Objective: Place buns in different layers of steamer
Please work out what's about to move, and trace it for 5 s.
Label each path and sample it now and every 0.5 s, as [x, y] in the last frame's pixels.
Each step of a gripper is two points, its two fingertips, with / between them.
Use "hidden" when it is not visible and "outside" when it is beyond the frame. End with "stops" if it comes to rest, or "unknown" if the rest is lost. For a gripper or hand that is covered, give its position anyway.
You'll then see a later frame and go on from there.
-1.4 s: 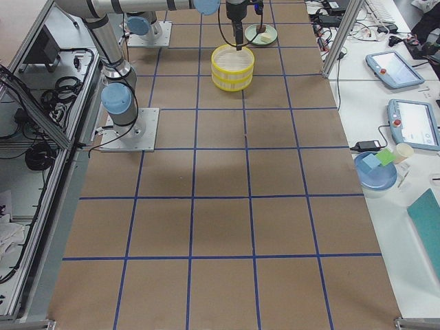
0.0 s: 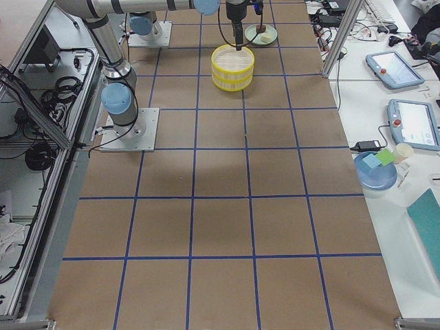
white bun: [265, 37] [265, 37] [265, 37] [265, 37] [265, 37] [265, 37] [266, 35] [266, 31] [267, 26] [268, 28] [270, 34]
robot's left gripper: outside/[237, 5] [255, 10]/[254, 19] [266, 22]/[262, 31] [268, 29]/[263, 37] [267, 35]/[262, 42] [268, 35]/[263, 42] [267, 38]/[265, 41] [268, 34]/[267, 35] [268, 27]/[268, 27] [268, 23]/[268, 23] [264, 33]/[264, 34]
robot's right gripper: [236, 38]/[239, 50] [236, 38]/[239, 50] [236, 38]/[239, 50] [238, 42]/[240, 55] [238, 48]/[240, 60] [238, 60]/[241, 70] [239, 65]/[241, 73] [239, 68]/[240, 75] [239, 71]/[239, 72] [236, 65]/[237, 66] [240, 86]/[241, 87]

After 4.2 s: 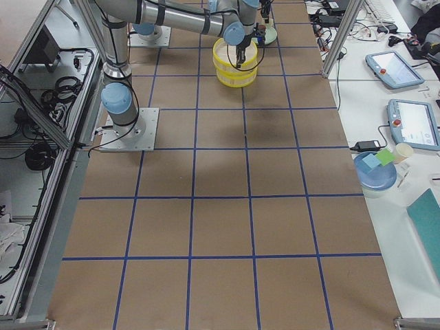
yellow steamer upper layer: [235, 55] [234, 63] [233, 70] [232, 76] [231, 81] [231, 81] [234, 75] [238, 67] [240, 61] [240, 59] [240, 57]
robot's left gripper: [268, 24]/[268, 25] [267, 24]/[267, 25] [260, 41]/[260, 42] [244, 59]/[244, 59] [240, 52]/[240, 60] [239, 50]/[239, 58] [245, 39]/[246, 47] [255, 16]/[256, 25] [258, 9]/[260, 18] stops
robot's right gripper: [239, 68]/[239, 69] [238, 72]/[238, 73] [241, 93]/[241, 94] [240, 96]/[241, 97] [240, 95]/[240, 97] [239, 94]/[240, 95] [239, 91]/[239, 92] [241, 79]/[241, 80] [245, 68]/[245, 69] [243, 67]/[243, 67] [241, 70]/[241, 71]

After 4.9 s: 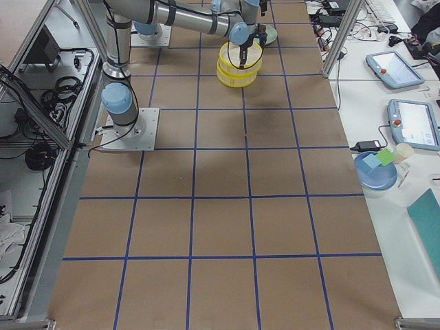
robot's left gripper: [258, 9]/[263, 18] [257, 11]/[262, 19] [258, 9]/[263, 18] [257, 11]/[264, 19] [259, 16]/[268, 22] [260, 22]/[268, 29] [258, 25]/[266, 32] [258, 26]/[264, 32] [261, 29]/[262, 31] [265, 24]/[265, 25] [269, 20]/[270, 20]
robot's right gripper: [241, 70]/[241, 71] [239, 70]/[239, 71] [238, 70]/[238, 71] [238, 67]/[238, 70] [236, 43]/[237, 54] [227, 31]/[226, 43] [231, 31]/[229, 44] stops

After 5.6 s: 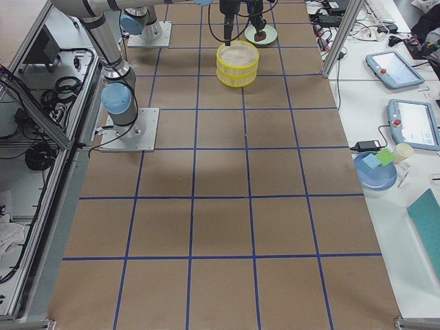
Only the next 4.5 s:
brown bun: [260, 36] [248, 46] [240, 54] [241, 56] [243, 58] stops
robot's left gripper: [261, 35]/[262, 35] [247, 47]/[248, 48] [241, 44]/[250, 48] [244, 33]/[253, 38] [251, 15]/[255, 21] outside/[249, 1] outside outside stops

